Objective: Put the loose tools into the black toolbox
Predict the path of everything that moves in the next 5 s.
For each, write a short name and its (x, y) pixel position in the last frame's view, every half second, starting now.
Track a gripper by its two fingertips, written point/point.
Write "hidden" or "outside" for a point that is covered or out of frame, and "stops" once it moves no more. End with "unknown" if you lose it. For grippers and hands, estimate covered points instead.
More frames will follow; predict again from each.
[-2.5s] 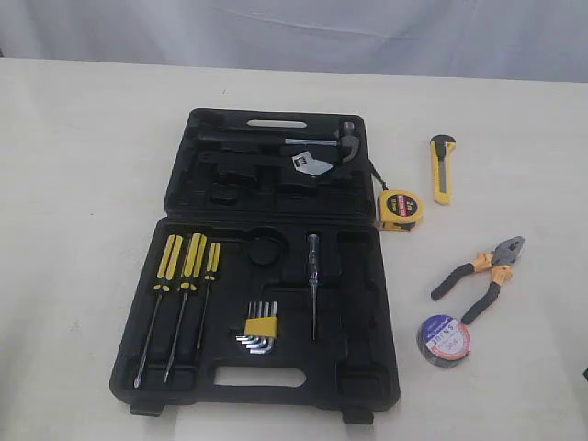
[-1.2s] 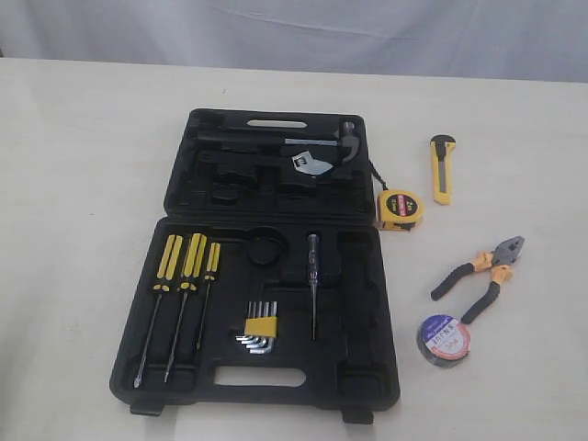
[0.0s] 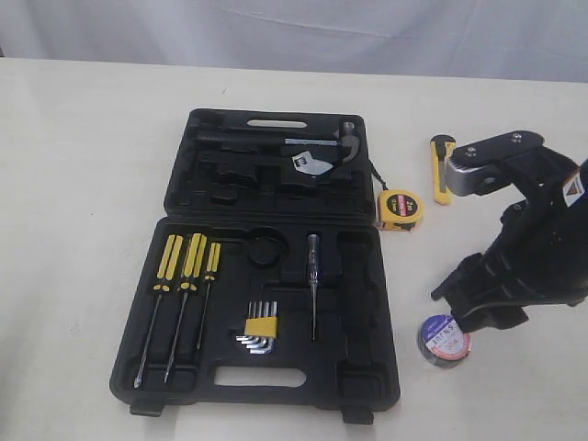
roll of electrical tape: (444, 341) (444, 341) (443, 341) (435, 319) (380, 220) (266, 197) (266, 228) (263, 236) (262, 249) stops
robot's right gripper: (461, 319)/(513, 296) (438, 332)/(486, 304) (422, 356)/(467, 325) (423, 351)/(461, 326) (351, 217)/(393, 195) (238, 209)/(280, 187) (244, 247)/(284, 226) (240, 248)/(280, 227) (232, 257)/(287, 226) (263, 235)/(263, 234) (260, 244)/(260, 244)

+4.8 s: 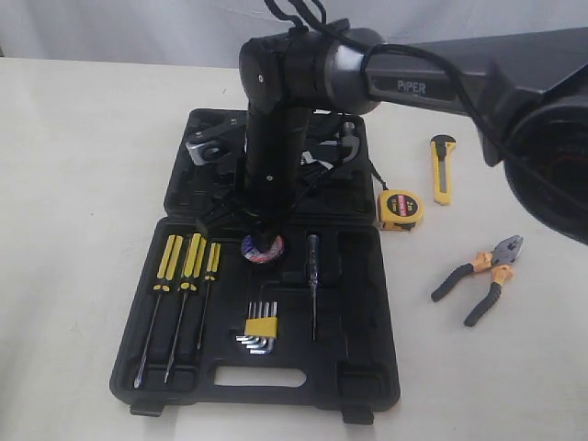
robot's right gripper: (260, 245)/(260, 245) (258, 228)/(258, 228) (254, 211)/(254, 211) (398, 144)/(398, 144) (411, 185)/(412, 185) (378, 190)/(427, 185) (376, 195)/(424, 192) (385, 193)/(433, 188) (384, 203)/(432, 198) (381, 210)/(429, 207) (382, 210)/(427, 207)

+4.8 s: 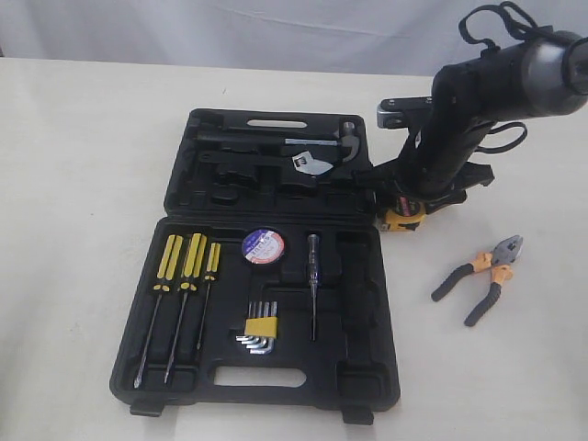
yellow tape measure: (402, 210) (397, 182) (367, 171) (347, 182) (345, 189) (344, 191) (341, 196) stops
robot's right gripper: (382, 210)/(427, 207) (383, 182)/(430, 180) (323, 154)/(371, 154) (324, 186)/(370, 183) (322, 189)/(367, 186) (316, 184)/(367, 182) (315, 166)/(369, 163) (356, 166)/(357, 166) (347, 196)/(347, 195) (327, 199)/(327, 199) (353, 172)/(353, 172)

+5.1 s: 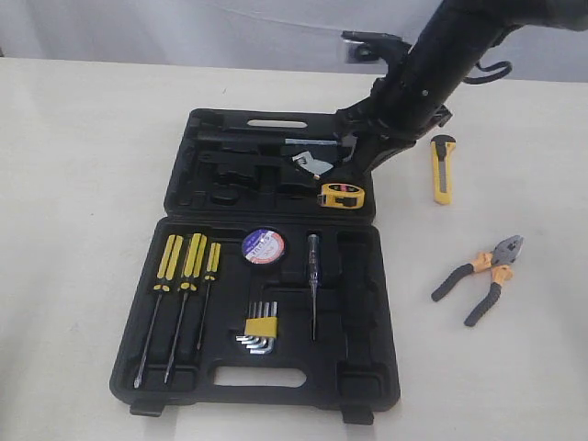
yellow tape measure: (341, 196) (341, 196) (341, 196) (336, 191) (332, 174) (361, 123) (348, 172) (344, 191) (343, 194) (339, 196) (338, 197)
robot's right gripper: (356, 169)/(357, 169) (334, 169)/(364, 155) (327, 189)/(355, 170) (331, 219)/(351, 199) (333, 204)/(341, 196) (361, 146)/(375, 132) (342, 199)/(356, 182) (344, 195)/(358, 179) (334, 216)/(369, 178) (325, 200)/(363, 168) (353, 146)/(356, 145)

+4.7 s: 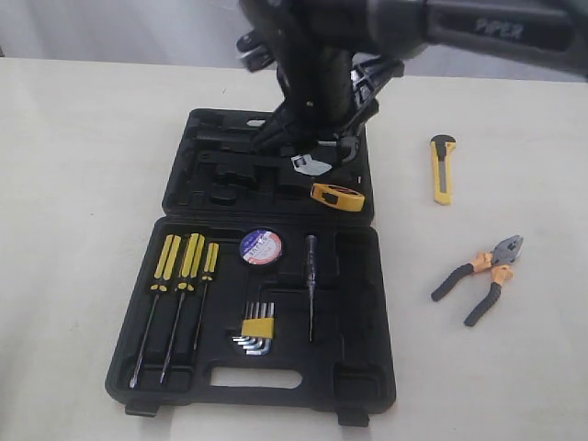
yellow tape measure: (337, 197) (338, 197) (338, 196) (342, 192) (350, 190) (351, 189) (350, 188) (345, 190) (341, 191) stops
robot's right gripper: (316, 151)/(354, 129) (343, 158)/(343, 158) (327, 215)/(327, 215) (334, 169)/(334, 169) (326, 207)/(326, 207) (312, 190)/(312, 190) (364, 158)/(364, 158) (360, 204)/(360, 204) (353, 170)/(353, 170) (339, 179)/(340, 179) (344, 142)/(344, 142)

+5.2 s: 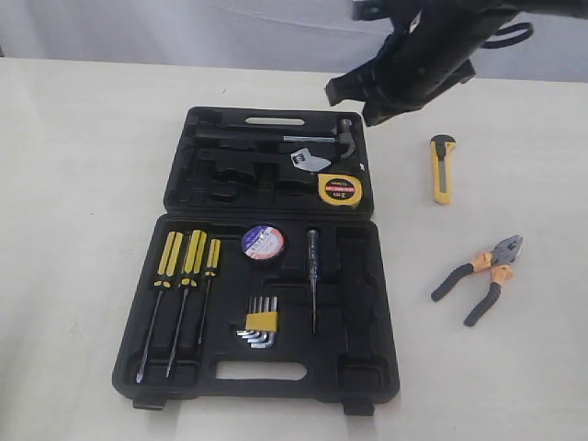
yellow utility knife: (442, 169) (442, 169) (442, 169) (442, 169) (442, 169) (442, 169) (441, 169) (440, 170) (439, 160) (409, 184) (352, 273)
robot's right gripper: (371, 118)/(371, 118) (465, 116)/(465, 116) (518, 187)/(518, 187) (439, 116)/(471, 116) (414, 141)/(457, 143) (408, 138)/(449, 140) (412, 153)/(453, 154) (423, 166)/(444, 167) (435, 145)/(458, 146) (380, 173)/(409, 177) (333, 259)/(361, 263)

